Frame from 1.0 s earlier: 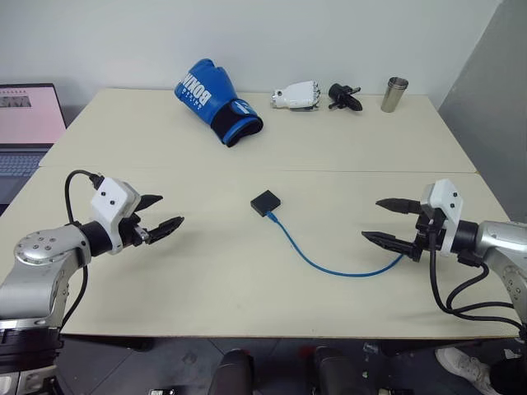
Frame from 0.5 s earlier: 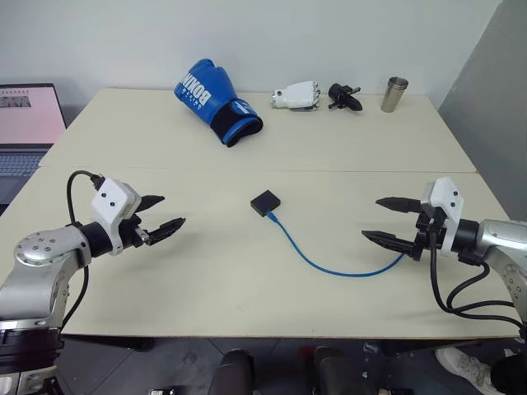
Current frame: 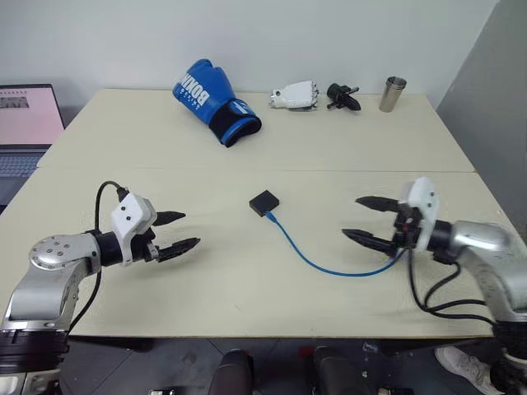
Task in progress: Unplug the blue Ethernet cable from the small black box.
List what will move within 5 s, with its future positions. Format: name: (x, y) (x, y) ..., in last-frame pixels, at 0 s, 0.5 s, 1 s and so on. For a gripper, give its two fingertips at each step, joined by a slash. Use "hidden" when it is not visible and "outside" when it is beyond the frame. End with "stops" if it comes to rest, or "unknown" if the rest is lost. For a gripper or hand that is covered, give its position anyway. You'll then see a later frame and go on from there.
small black box: (265, 202) (265, 202) (265, 202) (272, 202) (261, 206) (251, 210) (248, 214) (246, 213) (247, 211) (248, 216) (251, 205)
blue Ethernet cable: (352, 249) (352, 249) (352, 249) (361, 251) (359, 247) (357, 242) (358, 239) stops
left gripper: (185, 215)/(200, 239) (203, 221)/(214, 247) (204, 218)/(216, 245) (208, 210)/(222, 231) (223, 208)/(232, 224) (238, 206)/(242, 218) (246, 208)/(249, 217) (247, 211)/(249, 217) (249, 211)/(251, 217) (255, 214)/(254, 223) (260, 203)/(259, 215)
right gripper: (355, 200)/(342, 230) (290, 216)/(270, 235) (280, 211)/(268, 222) (287, 211)/(283, 216) (281, 212)/(279, 218) (276, 213)/(276, 221) (274, 215)/(275, 223) (271, 214)/(272, 222) (271, 212)/(272, 223) (290, 193)/(285, 217) (271, 207)/(267, 224)

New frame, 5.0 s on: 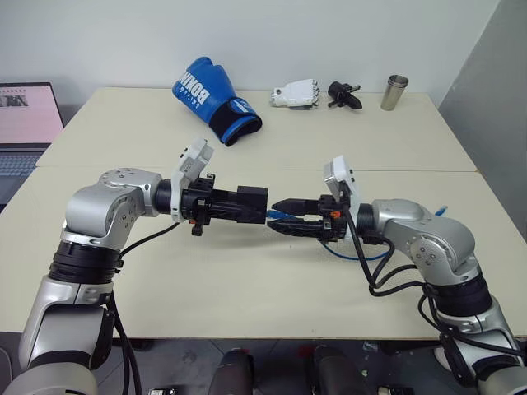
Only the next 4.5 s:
small black box: (251, 205) (251, 204) (251, 203) (247, 206) (238, 205) (230, 196) (228, 180) (190, 179) (188, 193) (188, 193)
blue Ethernet cable: (357, 235) (357, 235) (357, 235) (359, 239) (363, 245) (368, 236) (380, 220) stops
left gripper: (260, 203)/(259, 215) (260, 203)/(259, 214) (260, 202)/(259, 214) (256, 205)/(255, 216) (247, 204)/(245, 216) (238, 195)/(238, 205) (234, 177)/(237, 188) (190, 174)/(200, 182) (186, 189)/(201, 198) (179, 187)/(207, 199)
right gripper: (271, 207)/(267, 224) (270, 208)/(266, 221) (268, 210)/(265, 219) (274, 215)/(272, 224) (290, 223)/(288, 230) (310, 199)/(304, 205) (333, 150)/(315, 163) (283, 172)/(271, 206) stops

